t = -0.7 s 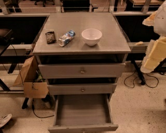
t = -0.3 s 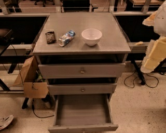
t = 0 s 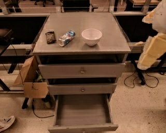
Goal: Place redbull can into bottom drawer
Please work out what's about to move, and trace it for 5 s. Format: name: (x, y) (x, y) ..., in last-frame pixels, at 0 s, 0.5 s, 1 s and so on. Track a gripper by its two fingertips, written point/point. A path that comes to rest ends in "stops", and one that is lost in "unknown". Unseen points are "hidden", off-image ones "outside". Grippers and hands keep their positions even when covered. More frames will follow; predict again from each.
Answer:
robot gripper with yellow fingers: (142, 68)/(140, 62) (113, 48)/(111, 44) (91, 35)/(90, 32) (74, 25)/(72, 22) (59, 31)/(58, 28) (49, 41)/(48, 39) (47, 46)/(47, 43) (52, 45)/(51, 41) (57, 44)/(54, 40) (60, 43)/(57, 39) (60, 42)/(57, 39)

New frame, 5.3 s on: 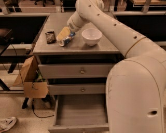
blue and silver Red Bull can: (67, 38) (67, 38) (67, 38) (67, 38) (67, 39) (66, 44) (65, 60) (65, 84) (66, 114) (64, 115) (65, 115)
robot gripper with yellow fingers: (60, 42)/(57, 39) (59, 42)/(56, 39) (57, 42)/(55, 39) (57, 42)/(55, 40) (57, 43)/(55, 41) (61, 40)/(59, 38) (64, 41)/(62, 38) (66, 42)/(64, 39) (65, 43)/(63, 40) (65, 43)/(63, 40) (61, 45)/(59, 43)

